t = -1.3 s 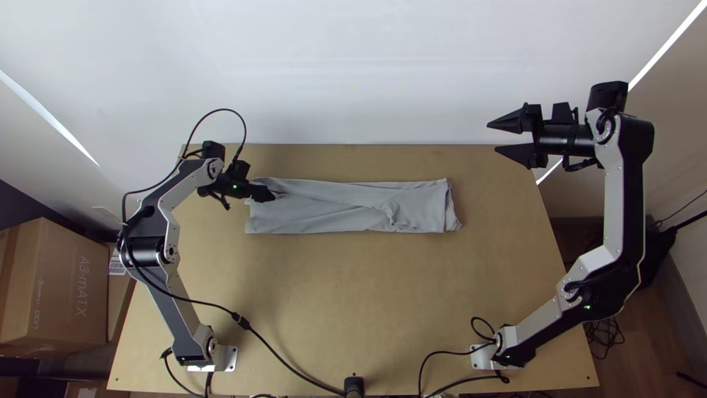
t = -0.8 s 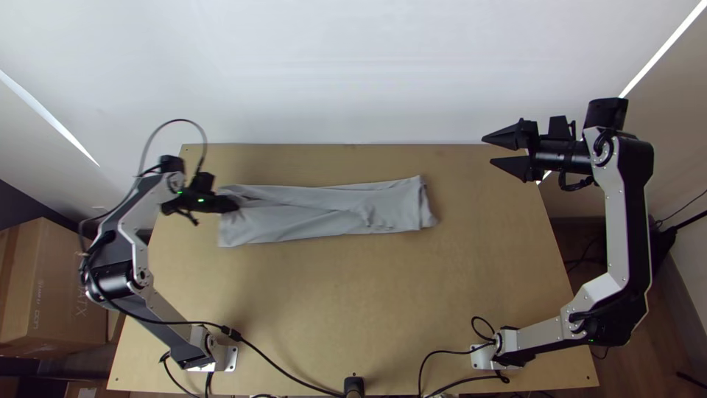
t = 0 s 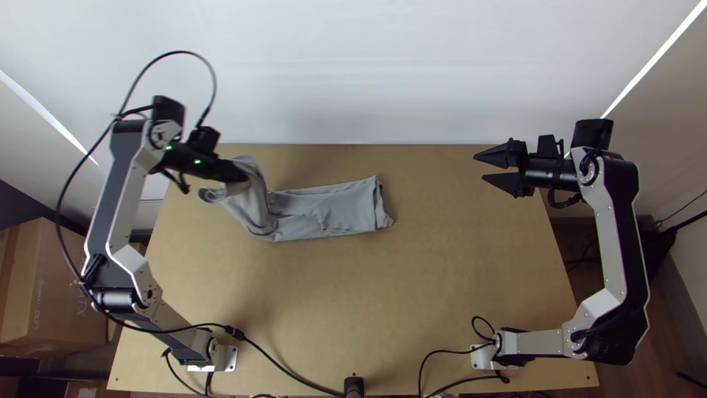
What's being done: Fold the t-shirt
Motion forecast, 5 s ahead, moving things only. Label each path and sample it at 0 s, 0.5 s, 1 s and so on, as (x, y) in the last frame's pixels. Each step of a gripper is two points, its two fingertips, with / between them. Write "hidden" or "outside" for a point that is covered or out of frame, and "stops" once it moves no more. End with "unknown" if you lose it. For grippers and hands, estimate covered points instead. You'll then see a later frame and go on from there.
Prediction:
gray t-shirt: (302, 207) (332, 207) (336, 209) (344, 211) (345, 212) (345, 212) (345, 212) (352, 207) (393, 197) (453, 186) (477, 181)
robot's left gripper: (236, 178)/(258, 182) (316, 185)/(340, 193) (342, 191)/(365, 198) (373, 180)/(396, 188) (283, 130)/(310, 129) (151, 112)/(185, 104) (99, 134)/(137, 121) (84, 149)/(123, 133) (84, 148)/(123, 133) (100, 138)/(138, 126) (105, 131)/(142, 121)
robot's right gripper: (471, 154)/(481, 176) (470, 165)/(480, 187) (454, 189)/(469, 207) (435, 210)/(454, 224) (396, 203)/(418, 211) (386, 186)/(407, 193) (369, 187)/(388, 192) (360, 184)/(379, 190) (426, 166)/(442, 179) (504, 169)/(515, 189) (582, 151)/(601, 173)

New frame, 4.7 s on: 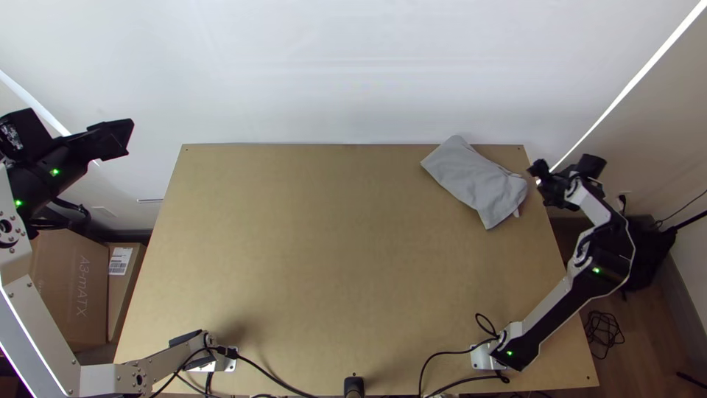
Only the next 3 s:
robot's left gripper: (103, 133)/(140, 121) (109, 141)/(146, 132) (97, 157)/(139, 149) (123, 208)/(165, 204) (169, 238)/(201, 233) (190, 242)/(219, 239) (190, 242)/(219, 239)
robot's right gripper: (528, 165)/(541, 186) (620, 120)/(649, 143) (666, 94)/outside (529, 179)/(583, 173) (457, 243)/(493, 230) (454, 248)/(485, 239) (454, 248)/(485, 239)

